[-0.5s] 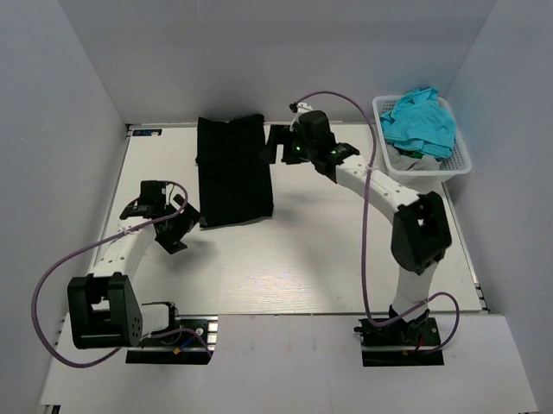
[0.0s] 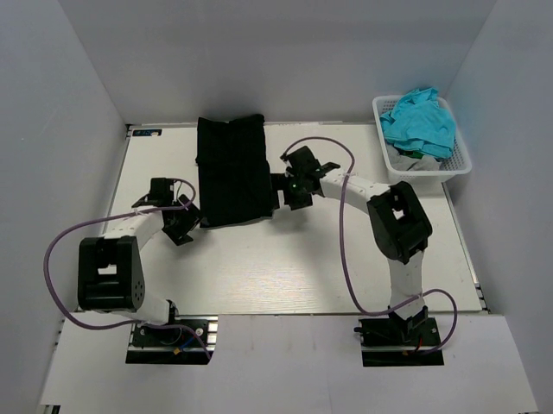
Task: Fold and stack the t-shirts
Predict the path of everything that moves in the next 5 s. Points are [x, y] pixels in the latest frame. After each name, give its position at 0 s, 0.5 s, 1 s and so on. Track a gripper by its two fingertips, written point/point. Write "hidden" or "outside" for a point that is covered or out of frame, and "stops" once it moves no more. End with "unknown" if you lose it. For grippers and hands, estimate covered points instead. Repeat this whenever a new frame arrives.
black t-shirt: [234, 172] [235, 176] [236, 181] [238, 187] [245, 201] [248, 205] [247, 200] [245, 192] [245, 189] stops
robot's left gripper: [193, 238]/[208, 223] [205, 227]/[211, 221] [209, 222]/[209, 222] [211, 237]/[211, 237] [208, 234]/[208, 234] [206, 201]/[206, 201] [213, 179]/[213, 179] [216, 160]/[220, 155] [214, 162]/[231, 145] [228, 167]/[246, 152] [225, 173]/[242, 157]
robot's right gripper: [268, 210]/[290, 208] [258, 210]/[278, 209] [266, 215]/[266, 215] [278, 233]/[278, 233] [278, 234]/[278, 234] [282, 211]/[282, 211] [284, 190]/[284, 190] [283, 166]/[284, 170] [295, 144]/[312, 152] [257, 168]/[271, 172] [271, 160]/[282, 171]

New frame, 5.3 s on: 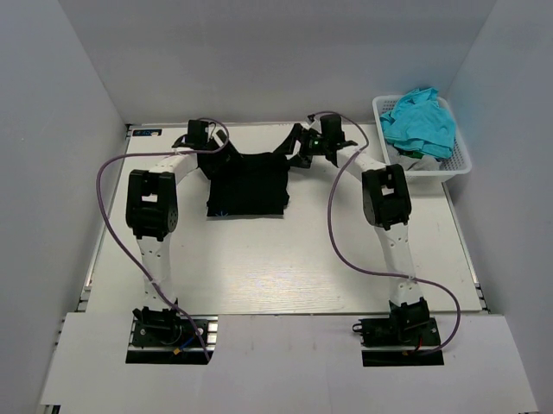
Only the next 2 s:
black t-shirt: [248, 185] [248, 185] [244, 183] [220, 176] [182, 165]
robot's left gripper: [223, 172]/[240, 157] [194, 161]/[217, 148] [207, 190]/[225, 186] [199, 178]/[199, 178] [144, 155]/[144, 155]
robot's right gripper: [274, 153]/[286, 163] [297, 157]/[315, 160] [313, 200]/[335, 202] [330, 202]/[354, 206] [330, 191]/[356, 196]

